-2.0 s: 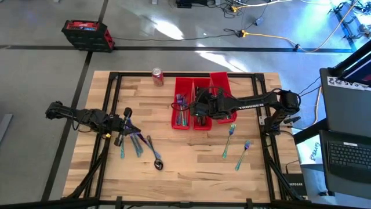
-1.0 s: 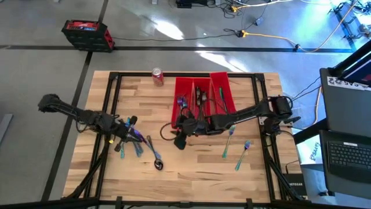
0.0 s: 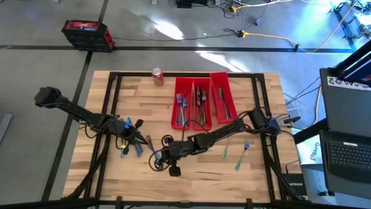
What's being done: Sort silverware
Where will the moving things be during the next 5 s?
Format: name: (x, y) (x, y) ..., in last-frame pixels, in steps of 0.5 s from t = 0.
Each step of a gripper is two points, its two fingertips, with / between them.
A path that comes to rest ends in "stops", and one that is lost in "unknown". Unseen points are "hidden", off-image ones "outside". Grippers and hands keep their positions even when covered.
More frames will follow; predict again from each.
robot's right gripper: (158, 162)/(158, 162) (156, 164)/(156, 164) (159, 165)/(159, 165) (160, 170)/(160, 170) stops

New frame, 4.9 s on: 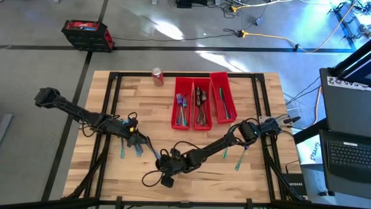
silver spoon: (154, 155) (154, 155) (154, 155) (154, 155) (154, 155) (155, 155) (160, 153) (173, 138) (192, 115) (205, 97) (207, 80)
robot's left gripper: (148, 139)/(148, 142) (151, 141)/(151, 144) (153, 142)/(154, 146) (154, 143)/(154, 145) (154, 144)/(154, 144) (154, 144)/(154, 144) (157, 141)/(157, 141) (165, 130)/(165, 130) (181, 105)/(181, 105) (193, 91)/(193, 91) (194, 75)/(194, 75)
robot's right gripper: (162, 169)/(162, 169) (162, 169)/(162, 169) (162, 169)/(162, 169) (162, 169)/(162, 169) (161, 169)/(161, 169) (156, 172)/(158, 168) (158, 170)/(160, 164) (185, 150)/(189, 146) (196, 152)/(200, 146) (228, 133)/(231, 127) (236, 124)/(239, 119)

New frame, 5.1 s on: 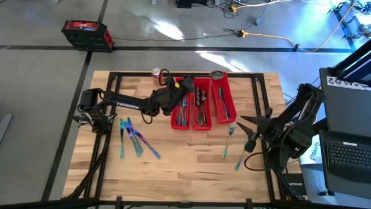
silver spoon: (207, 76) (206, 78) (210, 78) (204, 77) (201, 91) (200, 99) hidden hidden hidden hidden hidden
robot's left gripper: (193, 72)/(193, 72) (196, 74)/(196, 74) (203, 75)/(203, 75) (196, 71)/(196, 71) (197, 82)/(197, 82) (199, 86)/(199, 86) (200, 90)/(200, 90) (202, 91)/(202, 91) stops
robot's right gripper: (237, 122)/(240, 117) (237, 121)/(240, 116) (239, 120)/(242, 115) (240, 120)/(242, 115) (243, 123)/(245, 118) (243, 123)/(245, 118) (244, 131)/(246, 125) (251, 140)/(252, 135) (250, 145)/(250, 139) (249, 148)/(249, 142) (249, 148)/(249, 142)

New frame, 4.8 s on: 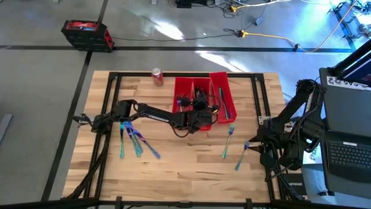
robot's left gripper: (203, 91)/(203, 91) (203, 90)/(203, 90) (202, 90)/(202, 90) (199, 90)/(201, 90) (200, 89)/(206, 91) (202, 91)/(207, 92) (205, 95)/(205, 95) (202, 120)/(202, 120) (196, 144)/(196, 144) (176, 159)/(176, 159) (183, 173)/(183, 173)

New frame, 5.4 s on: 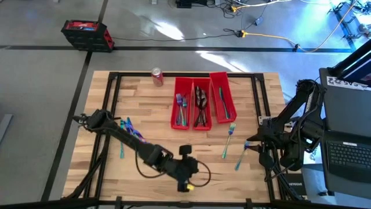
robot's left gripper: (198, 170)/(198, 170) (202, 156)/(202, 156) (178, 145)/(178, 145) (157, 146)/(157, 146) (152, 144)/(152, 144) (154, 147)/(154, 147) (154, 150)/(154, 150) (154, 150)/(154, 150) (154, 151)/(154, 151) (160, 151)/(160, 151) (157, 153)/(157, 153)
robot's right gripper: (246, 147)/(247, 141) (241, 139)/(242, 133) (220, 131)/(223, 125) (175, 141)/(178, 136) (158, 154)/(159, 149) (159, 155)/(160, 149) (160, 154)/(161, 148) (161, 153)/(162, 147) (164, 148)/(165, 143) (175, 135)/(177, 129) (180, 134)/(181, 128)

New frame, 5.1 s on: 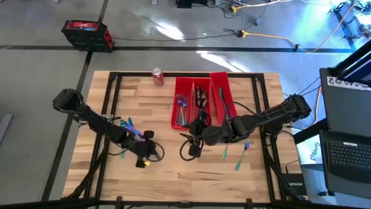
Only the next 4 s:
iridescent purple knife: (147, 144) (147, 144) (147, 144) (148, 144) (150, 145) (155, 147) (163, 146) (173, 144) (185, 148)
robot's left gripper: (157, 153)/(157, 153) (156, 154)/(156, 154) (158, 155)/(158, 155) (157, 153)/(157, 153) (160, 158)/(160, 158) (164, 155)/(164, 155) (173, 154)/(173, 154) (182, 151)/(182, 151) (195, 157)/(195, 157)
robot's right gripper: (180, 134)/(182, 128) (181, 133)/(182, 127) (181, 135)/(182, 129) (181, 135)/(182, 130) (182, 141)/(182, 135) (186, 139)/(187, 133) (188, 139)/(189, 132) (193, 143)/(193, 136) (206, 146)/(206, 139)

